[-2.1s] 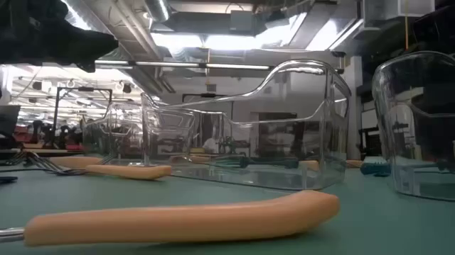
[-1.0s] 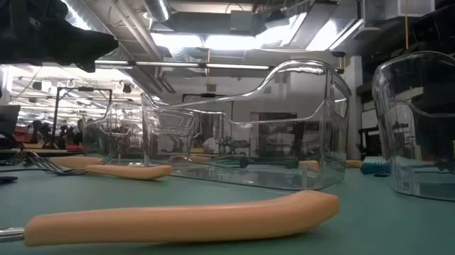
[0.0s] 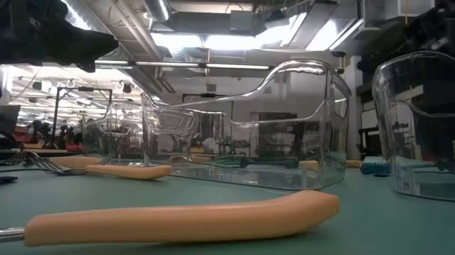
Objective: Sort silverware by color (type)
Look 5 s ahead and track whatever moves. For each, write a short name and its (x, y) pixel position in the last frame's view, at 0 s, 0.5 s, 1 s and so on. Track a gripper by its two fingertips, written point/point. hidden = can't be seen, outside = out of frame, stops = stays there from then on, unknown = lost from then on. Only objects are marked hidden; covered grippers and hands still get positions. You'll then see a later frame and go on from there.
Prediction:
robot's right gripper: (357, 68)/(356, 68) (358, 39)/(352, 50) (363, 13)/(356, 27) (348, 18)/(345, 29) (347, 51)/(342, 59) (397, 111)/(387, 112) (419, 137)/(405, 134) (429, 151)/(413, 148) (417, 165)/(403, 161) (392, 172)/(386, 168) (387, 171)/(384, 170)

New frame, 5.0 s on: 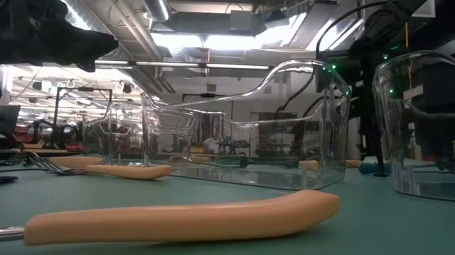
iridescent fork with teal handle: (408, 168) (405, 165) (401, 162) (390, 137) (344, 81) (302, 56) (267, 47) (242, 52) (257, 109) (262, 144) (263, 151)
robot's right gripper: (387, 171)/(384, 170) (384, 171)/(383, 171) (384, 170)/(384, 170) (358, 137)/(358, 137) (308, 73)/(308, 73) (257, 16)/(257, 16) outside (205, 24)/(205, 24) (212, 89)/(212, 89) (214, 131)/(214, 131) (214, 139)/(214, 140)

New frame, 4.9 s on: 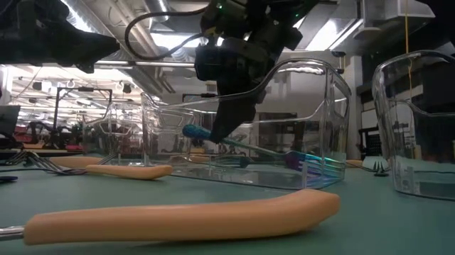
iridescent fork with teal handle: (263, 151) (263, 151) (260, 155) (248, 168) stops
robot's left gripper: (119, 46)/(116, 43) (119, 46)/(116, 43) (119, 46)/(116, 43) (119, 39)/(115, 34) (114, 28)/(109, 21) (114, 14)/(108, 6) (123, 24)/(112, 7) (114, 36)/(103, 20) (89, 85)/(74, 75) (82, 113)/(66, 107) (71, 136)/(57, 134)
robot's right gripper: (214, 140)/(214, 140) (214, 140)/(214, 140) (213, 139)/(214, 141) (213, 135)/(214, 140) (211, 82)/(213, 88) (224, 50)/(224, 56) (244, 26)/(244, 32) (265, 7)/(264, 13) (281, 0)/(280, 6) stops

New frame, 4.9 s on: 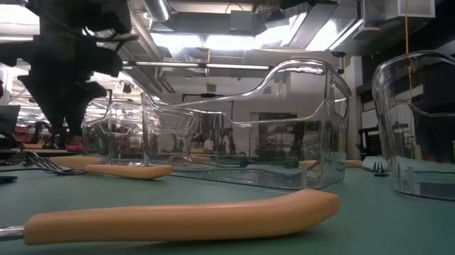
iridescent fork with teal handle: (246, 171) (246, 171) (246, 171) (246, 171) (246, 171) (246, 171) (246, 171) (246, 171) (249, 171) (254, 170) (259, 170)
fork with tan handle: (61, 161) (61, 161) (61, 161) (61, 161) (62, 161) (66, 159) (71, 149) (76, 139) (96, 123) (125, 102) (155, 81)
clear plastic bin: (247, 135) (247, 135) (247, 135) (247, 135) (247, 135) (247, 135) (247, 135) (247, 135) (251, 134) (257, 134) (264, 134)
robot's left gripper: (75, 133)/(59, 129) (57, 151)/(45, 153) (46, 167)/(33, 171) (43, 169)/(34, 171) (42, 169)/(35, 171) (40, 170)/(39, 170) (41, 165)/(41, 165) (48, 155)/(48, 155) (75, 90)/(75, 90) (129, 66)/(129, 66) (140, 89)/(140, 89)

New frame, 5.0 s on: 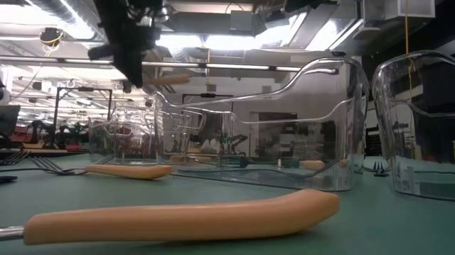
fork with tan handle: (155, 81) (150, 115) (148, 124) (148, 133) (148, 147) (150, 152) (151, 157) stops
robot's left gripper: (140, 89)/(140, 89) (138, 124)/(138, 124) (136, 133)/(136, 133) (137, 137)/(137, 137) (131, 155)/(131, 155) (132, 156)/(131, 156) (137, 149)/(135, 149) (144, 123)/(143, 124) (153, 97)/(152, 97) (154, 94)/(153, 94) (155, 93)/(153, 94)
robot's right gripper: (289, 6)/(287, 11) (289, 6)/(287, 11) (289, 6)/(287, 11) (288, 5)/(287, 11) (288, 5)/(286, 11) (288, 5)/(287, 11) (289, 6)/(287, 11) (287, 8)/(286, 14) (299, 48)/(301, 51) (329, 96)/(333, 97) (335, 134)/(341, 135)

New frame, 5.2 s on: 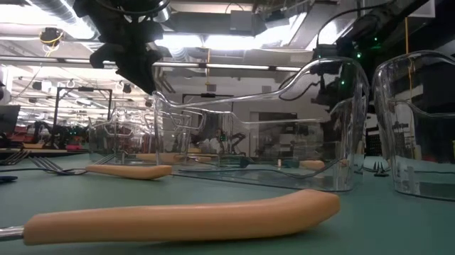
black fork: (350, 165) (350, 165) (350, 165) (348, 162) (345, 156) (336, 117) (328, 56) (353, 8) hidden (435, 118) (441, 142)
robot's right gripper: (337, 142)/(343, 142) (340, 153)/(346, 153) (341, 166)/(347, 165) (345, 167)/(346, 167) (344, 162)/(344, 162) (332, 121)/(332, 121) (315, 59)/(315, 59) (375, 15)/(375, 15) outside outside outside

